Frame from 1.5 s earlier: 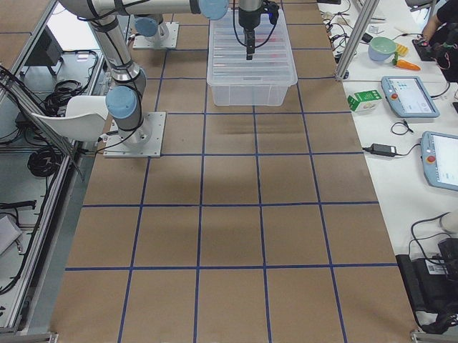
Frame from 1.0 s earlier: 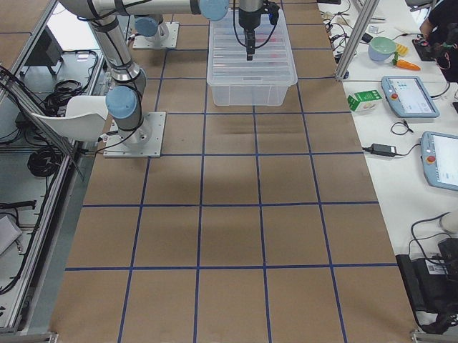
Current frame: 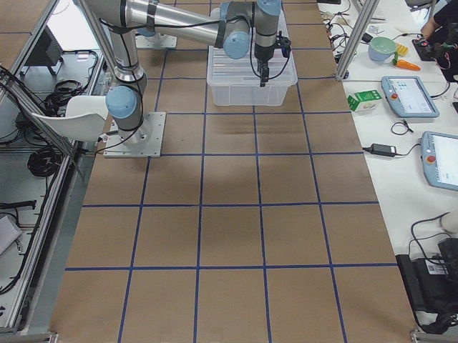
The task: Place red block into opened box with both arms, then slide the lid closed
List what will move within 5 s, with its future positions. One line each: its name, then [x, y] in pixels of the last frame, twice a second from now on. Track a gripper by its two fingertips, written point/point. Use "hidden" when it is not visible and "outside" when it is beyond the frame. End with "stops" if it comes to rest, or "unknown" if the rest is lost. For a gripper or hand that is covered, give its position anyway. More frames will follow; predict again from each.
clear plastic box lid: [251, 45] [251, 45] [251, 45] [251, 48] [252, 54] [253, 59] [252, 66] [252, 72] [251, 76] stops
black robot gripper: [263, 86]/[263, 83] [263, 91]/[264, 87] [263, 95]/[265, 91] [263, 101]/[266, 96] [265, 108]/[268, 103] [267, 115]/[270, 110] [267, 123]/[270, 118] [266, 132]/[270, 127] [265, 136]/[269, 131] [263, 131]/[267, 126] [258, 111]/[262, 105]

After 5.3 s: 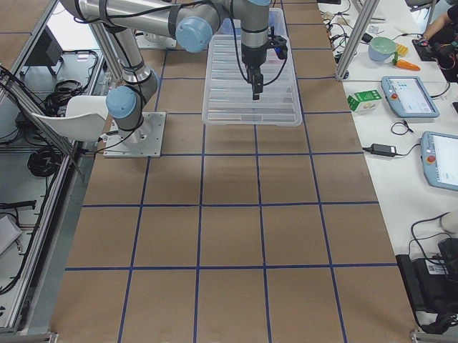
black robot gripper: [255, 99]/[258, 93] [253, 81]/[255, 76] [251, 62]/[251, 58] [251, 58]/[251, 55] [252, 59]/[252, 55] [254, 60]/[254, 56] [255, 61]/[255, 58] [256, 63]/[256, 59] [254, 77]/[255, 74] [251, 105]/[253, 102] [247, 133]/[251, 130]

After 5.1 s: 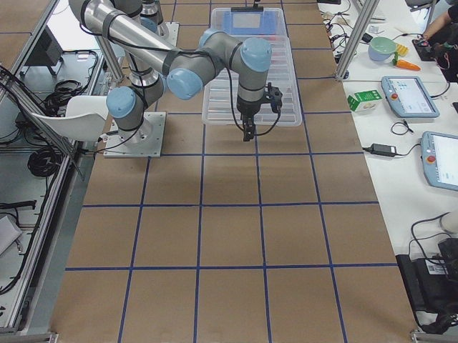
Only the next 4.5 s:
clear plastic box lid: [251, 78] [251, 78] [251, 70] [252, 60] [252, 52] [251, 48] stops
black robot gripper: [246, 141]/[250, 138] [244, 152]/[247, 149] [247, 140]/[249, 137] [251, 126]/[252, 122] [254, 111]/[254, 108] [253, 101]/[254, 98] [253, 92]/[253, 89] [251, 79]/[251, 76] [250, 67]/[250, 64] [248, 59]/[248, 56]

